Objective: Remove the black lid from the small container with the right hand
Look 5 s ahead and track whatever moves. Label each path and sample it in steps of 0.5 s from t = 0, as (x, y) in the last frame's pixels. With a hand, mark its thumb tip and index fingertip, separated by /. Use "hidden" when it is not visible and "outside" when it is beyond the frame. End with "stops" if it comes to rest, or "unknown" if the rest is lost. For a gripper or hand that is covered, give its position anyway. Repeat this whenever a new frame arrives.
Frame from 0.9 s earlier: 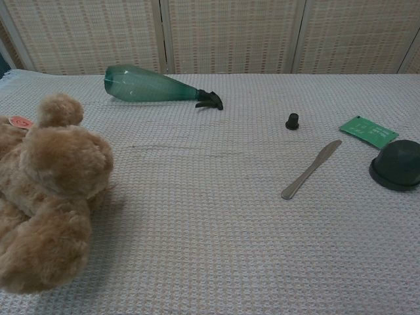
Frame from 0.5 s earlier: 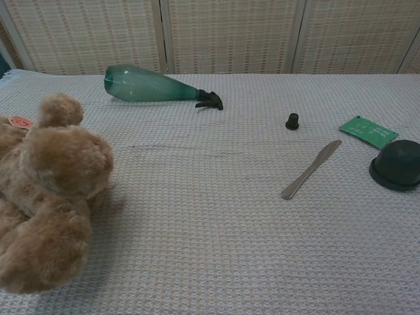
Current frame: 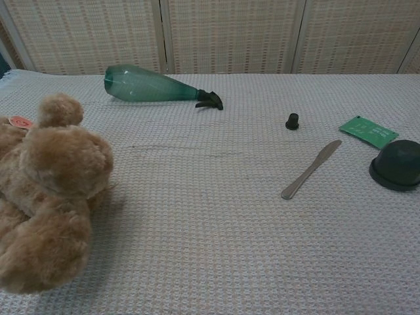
black dome-shaped lid: (399, 163) (399, 163) (399, 163) (398, 163) (405, 164) (410, 146) (417, 85) hidden (419, 76) (412, 120) (396, 150)
round black tray with dice: (395, 173) (395, 173) (395, 173) (394, 173) (401, 174) (406, 154) (413, 90) hidden (417, 79) (409, 126) (392, 159)
right robot hand: outside (419, 154)/(413, 107) (411, 178)/(385, 126) (399, 191)/(367, 138) (404, 191)/(380, 154) (408, 173)/(388, 135) (417, 121)/(400, 58) outside (419, 109)/(409, 49) (411, 149)/(394, 101) (404, 173)/(373, 141)

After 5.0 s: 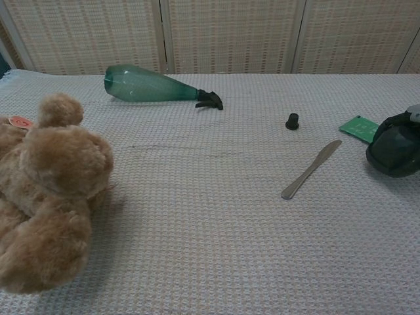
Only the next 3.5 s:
black dome-shaped lid: (396, 150) (392, 161) (394, 161) (395, 161) (400, 163) (419, 156) hidden hidden
round black tray with dice: (392, 159) (388, 171) stops
right robot hand: (404, 173)/(373, 141) (392, 185)/(369, 153) (404, 184)/(372, 129) (411, 171)/(379, 121) (411, 173)/(387, 140) outside outside outside

